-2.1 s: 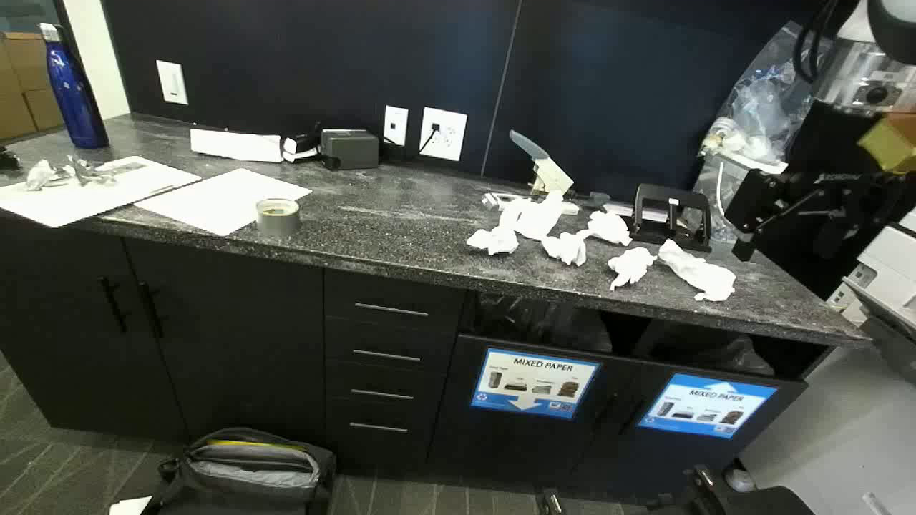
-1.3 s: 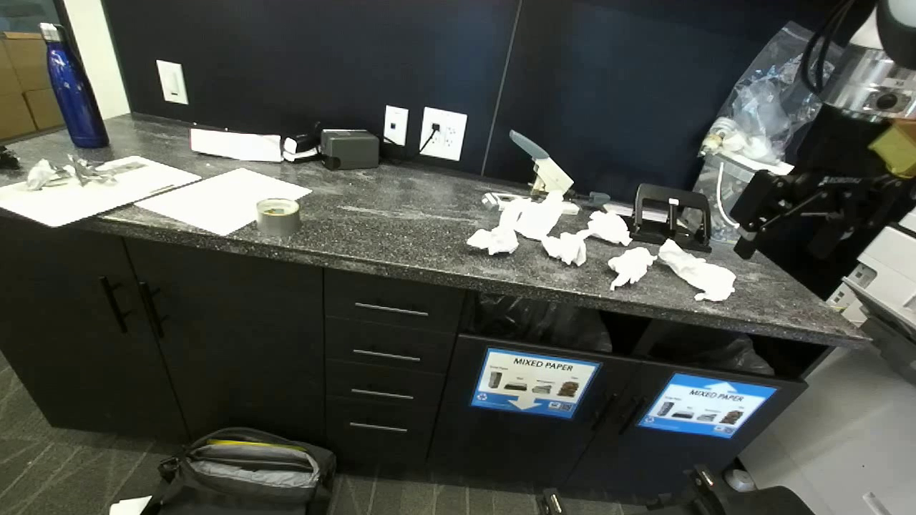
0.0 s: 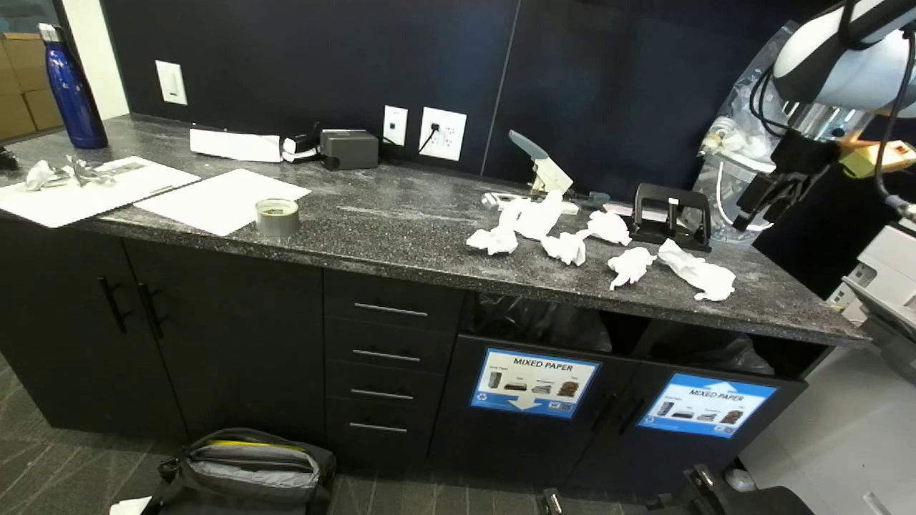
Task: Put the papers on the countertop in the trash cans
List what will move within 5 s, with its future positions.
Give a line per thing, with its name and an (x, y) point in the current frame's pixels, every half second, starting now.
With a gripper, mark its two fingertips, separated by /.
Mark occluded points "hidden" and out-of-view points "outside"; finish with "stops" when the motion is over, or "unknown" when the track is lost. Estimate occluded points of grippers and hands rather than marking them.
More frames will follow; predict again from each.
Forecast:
long crumpled white paper: (697, 270) (697, 270) (697, 270) (697, 270) (697, 271) (696, 272) (696, 272) (710, 281) (741, 300) (762, 349) (757, 364)
gripper: (769, 220)/(741, 228) (738, 254)/(715, 261) (716, 244)/(694, 253) (712, 250)/(692, 260) (715, 264)/(698, 270) (715, 274)/(699, 279) (709, 284)/(702, 286) (723, 296)/(722, 296) (758, 317)/(756, 317) (779, 366)/(777, 365) (787, 403)/(785, 403)

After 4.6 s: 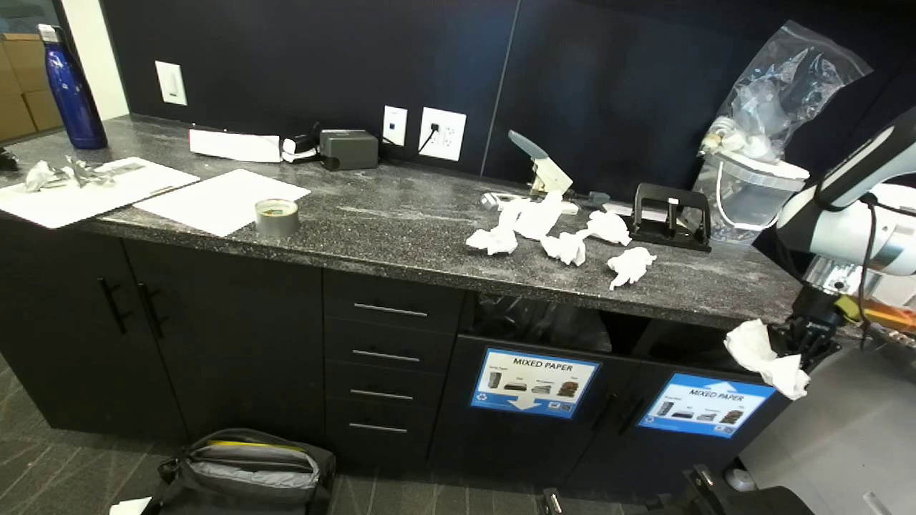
long crumpled white paper: (766, 359) (754, 366) (743, 372) (732, 372) (721, 361) (713, 355) (707, 352) (700, 348) (690, 348) (680, 348) hidden
gripper: (783, 377)/(782, 376) (786, 403)/(784, 403) (758, 389)/(756, 388) (737, 386)/(736, 386) (725, 375)/(724, 375) (718, 368)/(715, 368) (714, 358)/(713, 358) (700, 350)/(699, 350) (704, 353)/(692, 349) (715, 352)/(685, 342) (715, 350)/(681, 340)

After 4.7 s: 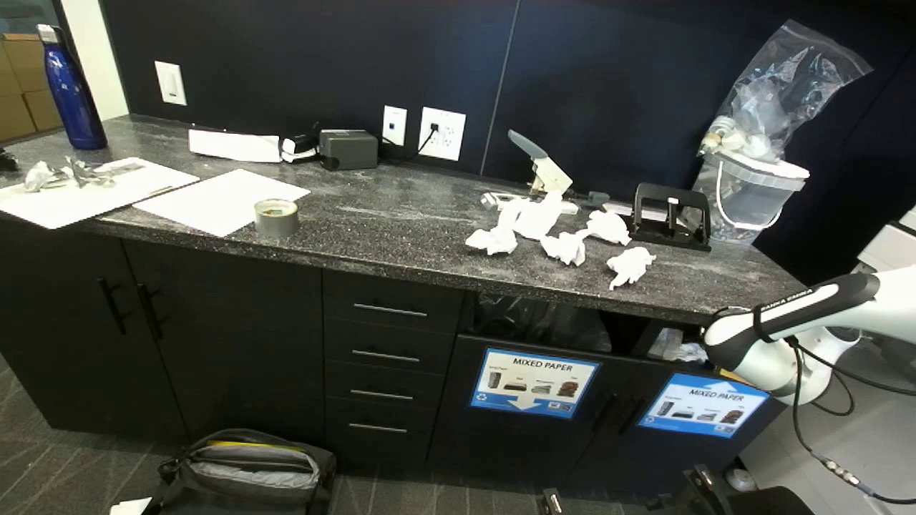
gripper: (718, 351)/(684, 340) (712, 350)/(678, 341) (746, 353)/(706, 346) (732, 344)/(689, 338) (694, 284)/(651, 275) (698, 252)/(657, 239) (678, 248)/(637, 232) (660, 263)/(622, 246) (648, 275)/(611, 259) (640, 278)/(623, 272) (628, 283)/(619, 281)

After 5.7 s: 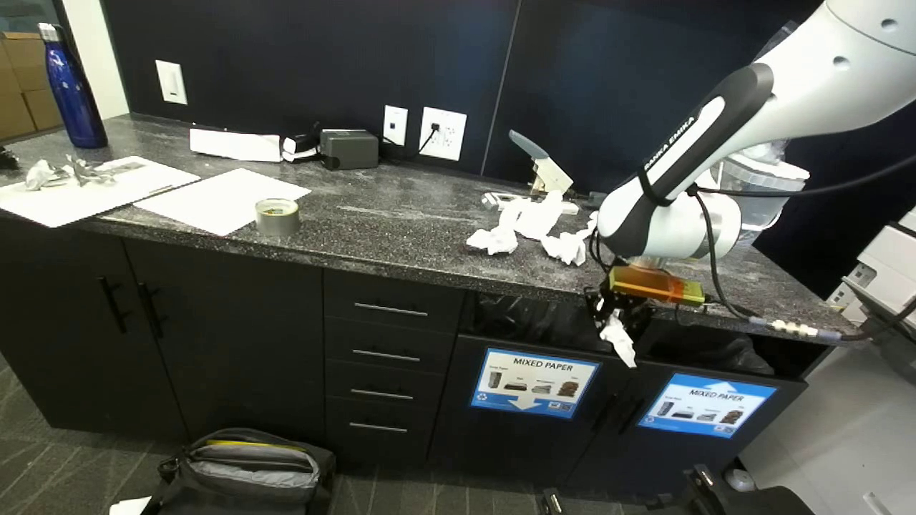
small crumpled white paper: (615, 335) (606, 362) (601, 342) (597, 331) (593, 334) (587, 334) (582, 334) (574, 336) hidden hidden hidden
gripper: (610, 336)/(601, 334) (598, 360)/(589, 359) (594, 359)/(586, 359) (586, 354)/(579, 353) (585, 344)/(578, 343) (574, 333)/(568, 332) (569, 332)/(563, 330) (574, 331)/(559, 328) (583, 333)/(552, 326) (587, 343)/(555, 335) (594, 356)/(556, 348)

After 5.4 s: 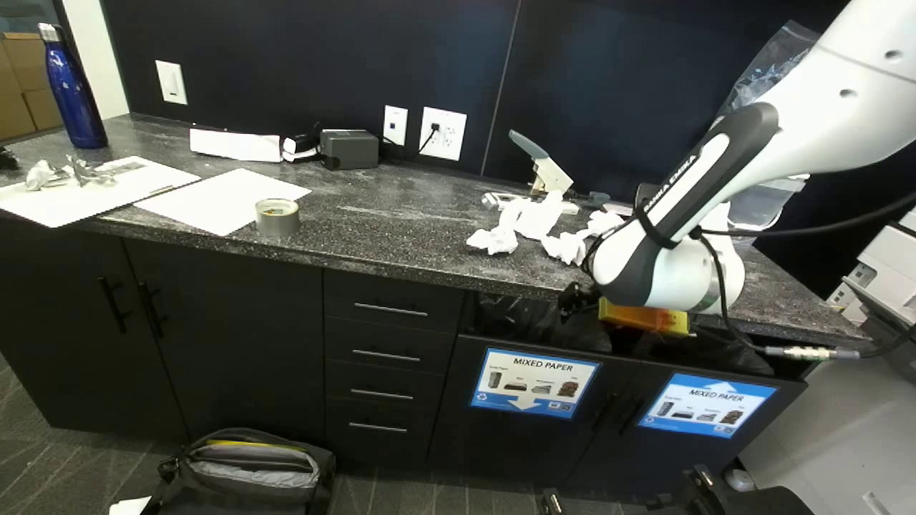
crumpled white paper: (607, 227) (607, 227) (607, 227) (607, 227) (607, 227) (607, 227) (603, 226) (601, 228) (600, 230) (628, 245) (644, 259)
gripper: (604, 327)/(564, 319) (643, 245)/(604, 225) (641, 212)/(608, 190) (626, 221)/(598, 199) (629, 226)/(603, 205) (627, 237)/(603, 216) (619, 242)/(595, 221) (618, 243)/(598, 227) (615, 245)/(608, 240) (633, 255)/(630, 254) (670, 264)/(665, 263)

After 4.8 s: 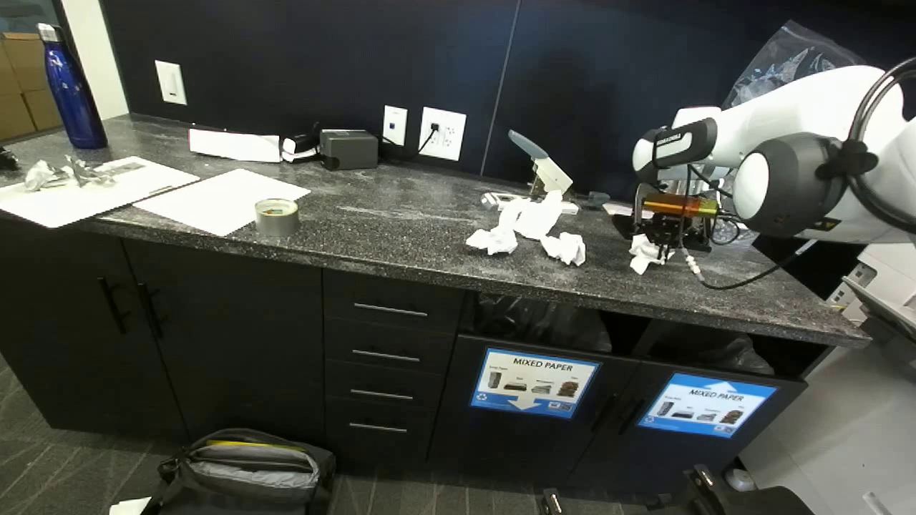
crumpled white paper: (646, 253) (643, 268) (635, 302) (626, 337) (612, 359) (592, 371) (582, 369) (580, 355) (577, 347) (575, 342) (578, 335)
gripper: (667, 259)/(662, 259) (662, 280)/(658, 279) (664, 303)/(658, 302) (655, 340)/(650, 339) (648, 407)/(643, 405) (622, 412)/(617, 411) (601, 377)/(596, 377) (602, 370)/(598, 370) (595, 361)/(592, 360) (590, 350)/(587, 349) (595, 329)/(591, 329)

